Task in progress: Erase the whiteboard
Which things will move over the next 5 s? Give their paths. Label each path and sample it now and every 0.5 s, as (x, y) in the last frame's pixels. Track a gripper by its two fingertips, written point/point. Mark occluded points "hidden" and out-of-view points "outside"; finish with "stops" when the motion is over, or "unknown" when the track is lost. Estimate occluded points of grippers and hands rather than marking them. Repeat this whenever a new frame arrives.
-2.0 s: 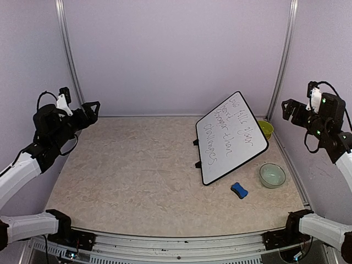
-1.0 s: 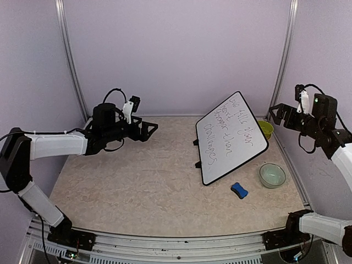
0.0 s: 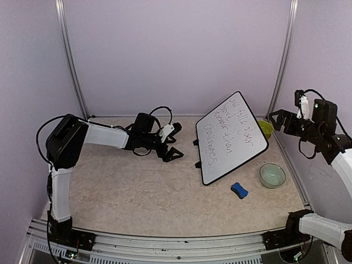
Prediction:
whiteboard with black frame: (228, 138) (228, 138) (228, 138) (227, 138) (226, 137) (220, 135) (208, 129) (197, 125) (194, 124) stops
robot's left gripper: (175, 142)/(182, 156) (190, 151)/(194, 164) (194, 157)/(197, 167) (196, 163)/(198, 171) (199, 168)/(200, 170) (195, 168)/(196, 170) (193, 166)/(195, 167) (193, 161)/(195, 162) (186, 163)/(197, 165) (174, 151)/(194, 157) (152, 150)/(172, 154)
robot's right gripper: (271, 115)/(288, 120) (270, 118)/(287, 123) (271, 117)/(288, 122) (271, 117)/(288, 122) (272, 118)/(289, 123) (272, 117)/(289, 123) (271, 117)/(288, 123) (271, 117)/(288, 123) (271, 118)/(288, 124) (269, 122)/(285, 127) (267, 124)/(283, 129)

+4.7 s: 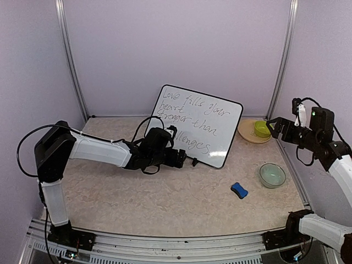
whiteboard with black frame: (194, 124) (194, 124) (194, 124) (194, 124) (194, 124) (193, 125) (191, 125) (188, 126) (186, 128) (188, 133) (188, 133)
robot's left gripper: (165, 151)/(185, 156) (153, 148)/(172, 152) (156, 150)/(172, 156) (159, 149)/(170, 154) (165, 151)/(170, 153) (166, 151)/(168, 152) (166, 155)/(169, 156) (167, 159)/(169, 159) (169, 164)/(171, 164) (171, 172)/(177, 172) (160, 164)/(181, 163)
robot's right gripper: (268, 122)/(284, 128) (265, 125)/(281, 130) (263, 127)/(278, 132) (261, 129)/(277, 134) (261, 129)/(276, 134) (260, 130)/(276, 135) (260, 130)/(276, 135) (260, 131)/(276, 135) (260, 131)/(276, 135) (258, 134)/(273, 138) (243, 140)/(261, 142)

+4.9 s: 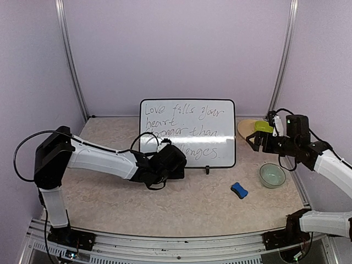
whiteboard with black frame: (188, 133) (188, 133) (188, 133) (188, 133) (188, 133) (188, 133) (188, 133) (187, 133) (184, 136) (172, 148) (162, 161)
robot's left gripper: (162, 167)/(181, 167) (131, 142)/(154, 140) (116, 124)/(137, 120) (117, 110)/(139, 107) (100, 114)/(123, 110) (97, 121)/(120, 118) (95, 118)/(118, 115) (92, 118)/(113, 114) (90, 117)/(112, 112) (87, 117)/(108, 112) (86, 117)/(107, 111)
robot's right gripper: (247, 138)/(263, 141) (234, 140)/(255, 138) (222, 147)/(241, 142) (221, 151)/(240, 146) (200, 157)/(223, 153) (199, 174)/(219, 172) (203, 174)/(218, 174) (205, 171)/(209, 171) (207, 173)/(209, 172) (205, 179)/(207, 179) (204, 184)/(205, 183)

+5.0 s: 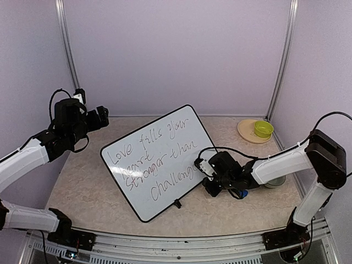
robot's right gripper: (204, 184)/(205, 183) (203, 187)/(213, 176) (219, 183)/(232, 176) (234, 186)/(248, 183) (235, 188)/(244, 186) (234, 190)/(243, 188) (237, 189)/(241, 188) (236, 190)/(240, 188) (235, 193)/(242, 190) (234, 190)/(242, 187) (233, 189)/(243, 186)

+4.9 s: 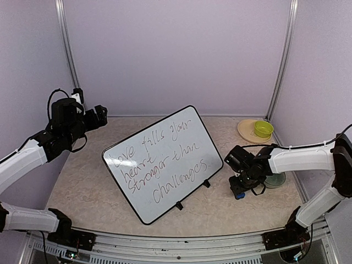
blue eraser: (237, 191) (237, 191) (237, 191) (226, 177) (204, 163) (165, 155) (141, 160) (136, 169) (125, 165) (117, 159) (121, 166)
robot's left gripper: (85, 116)/(105, 109) (85, 116)/(105, 109) (85, 116)/(105, 109) (85, 116)/(105, 109) (90, 114)/(112, 109) (94, 119)/(114, 118) (101, 136)/(115, 137) (112, 139)/(119, 140) (101, 135)/(114, 134) (88, 143)/(96, 138) (100, 155)/(108, 151)
robot's right gripper: (233, 189)/(243, 185) (233, 191)/(242, 187) (233, 192)/(240, 189) (233, 187)/(238, 185) (205, 160)/(209, 158) (164, 159)/(167, 155) (131, 167)/(135, 162) (136, 170)/(140, 165) (124, 162)/(128, 157) (118, 157)/(122, 153) (116, 159)/(120, 154)

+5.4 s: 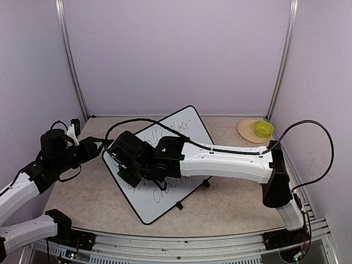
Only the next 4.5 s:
whiteboard with black frame: (164, 163) (164, 163) (165, 164) (168, 165) (171, 166) stops
blue eraser: (125, 173) (135, 157) (136, 159) (131, 161) (129, 169) (129, 173) (135, 180) (141, 178) (141, 161) (137, 167)
robot's left gripper: (97, 145)/(105, 141) (107, 145)/(111, 142) (113, 146)/(114, 146) (118, 149)/(119, 149) (124, 155)/(125, 154) (124, 154)/(124, 154) (123, 155)/(123, 155) (121, 156)/(123, 155) (121, 153)/(124, 153) (123, 153)/(124, 153)
robot's right gripper: (127, 169)/(131, 164) (135, 155)/(140, 150) (137, 157)/(142, 152) (129, 159)/(134, 154) (128, 169)/(133, 164) (130, 172)/(134, 166) (138, 181)/(142, 176) (142, 181)/(146, 176) (140, 160)/(145, 155) (136, 166)/(140, 161)

